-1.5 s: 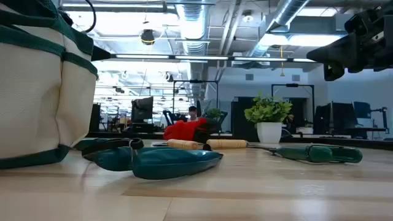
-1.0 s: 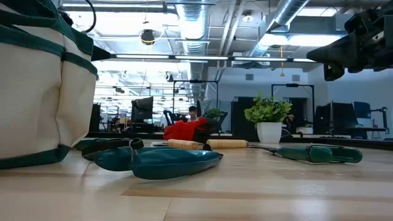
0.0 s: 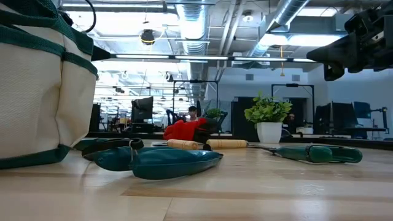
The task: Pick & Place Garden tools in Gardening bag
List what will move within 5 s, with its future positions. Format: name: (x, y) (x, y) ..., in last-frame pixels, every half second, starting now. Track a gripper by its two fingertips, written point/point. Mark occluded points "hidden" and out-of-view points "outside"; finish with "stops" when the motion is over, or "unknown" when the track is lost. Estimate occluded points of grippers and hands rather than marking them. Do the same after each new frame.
robot's left gripper: (110, 55)/(110, 55) (110, 55)/(110, 55) (110, 55)/(110, 55) (110, 54)/(110, 54) (110, 51)/(110, 51) (110, 51)/(110, 50) (110, 49)/(110, 48) (110, 47)/(110, 47) (110, 47)/(110, 47) (110, 47)/(110, 46) (114, 50)/(114, 50)
robot's right gripper: (306, 56)/(306, 56) (306, 56)/(306, 56) (306, 56)/(306, 56) (306, 56)/(306, 56) (306, 56)/(306, 56) (306, 56)/(306, 56) (306, 56)/(306, 56) (306, 56)/(306, 56) (306, 56)/(306, 56) (306, 46)/(306, 46) (304, 39)/(304, 39)

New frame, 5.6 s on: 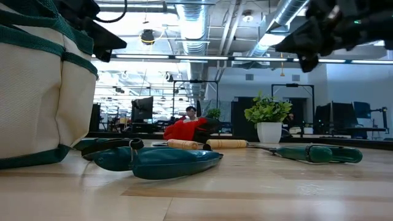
small green garden snips: (98, 145) (98, 145) (98, 145) (98, 145) (98, 145) (98, 145) (98, 145) (98, 145) (98, 145) (103, 139) (119, 122)
robot's left gripper: (125, 42)/(125, 42) (120, 38)/(120, 38) (133, 60)/(133, 60) (120, 86)/(120, 86) (112, 105)/(112, 105) (112, 113)/(112, 113) (121, 116)/(113, 115) (114, 129)/(106, 128) (115, 146)/(106, 146) (114, 144)/(113, 145) (130, 129)/(130, 129)
robot's right gripper: (271, 48)/(271, 48) (249, 46)/(249, 46) (269, 37)/(269, 37) (277, 45)/(277, 45) (276, 47)/(276, 47) (276, 51)/(276, 51) stops

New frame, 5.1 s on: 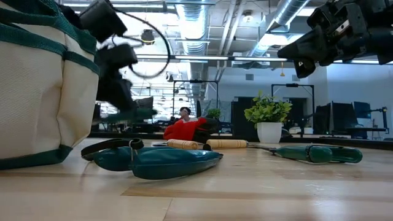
small green garden snips: (123, 117) (137, 58) (131, 15) (96, 1) hidden hidden hidden hidden hidden hidden hidden
robot's left gripper: (138, 113)/(138, 113) (153, 43)/(153, 43) (146, 4)/(147, 4) outside outside outside outside outside outside outside (4, 14)/outside

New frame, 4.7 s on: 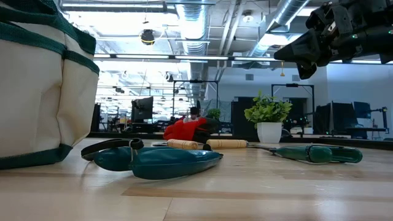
robot's right gripper: (273, 54)/(273, 54) (272, 53)/(272, 53) (272, 50)/(272, 50) (272, 50)/(272, 50) (275, 47)/(275, 47) (276, 46)/(276, 46) (276, 45)/(276, 45) (286, 31)/(286, 31) (264, 39)/(264, 39) (222, 51)/(222, 51) (239, 72)/(239, 72)

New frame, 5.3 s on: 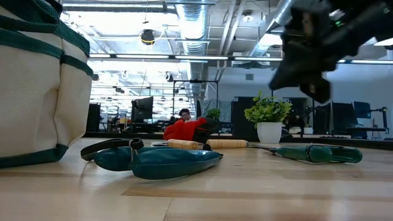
green spring pruning shears: (316, 154) (316, 154) (314, 154) (310, 152) (307, 146) (303, 141) (286, 102) (269, 61) (261, 37) (260, 26) (260, 16)
robot's left gripper: outside outside outside outside outside outside outside (102, 12)/(100, 9) outside (189, 0)/outside outside
robot's right gripper: (271, 86)/(271, 86) (325, 128)/(326, 131) (320, 142)/(333, 157) (308, 156)/(318, 165) (318, 165)/(322, 169) (302, 155)/(303, 155) (276, 100)/(276, 100) (256, 70)/(256, 70) (248, 42)/(248, 42) (247, 25)/(247, 25) (247, 23)/(247, 23)

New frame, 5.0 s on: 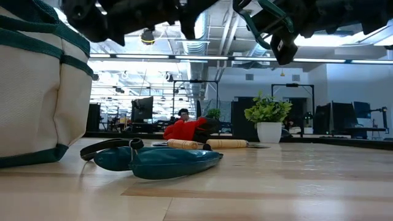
green spring pruning shears: (260, 16) (257, 14) (254, 11) (245, 10) (233, 8) (230, 7) (230, 7) (230, 7) (227, 7) (222, 7) (220, 7)
robot's right gripper: (247, 23)/(247, 23) (247, 23)/(247, 23) (243, 14)/(243, 14) (216, 11)/(216, 11) (217, 10)/(217, 10) (217, 12)/(217, 12) (217, 11)/(217, 11) (217, 11)/(217, 11) (218, 4)/(217, 12) (229, 7)/(228, 16) (258, 34)/(258, 35)

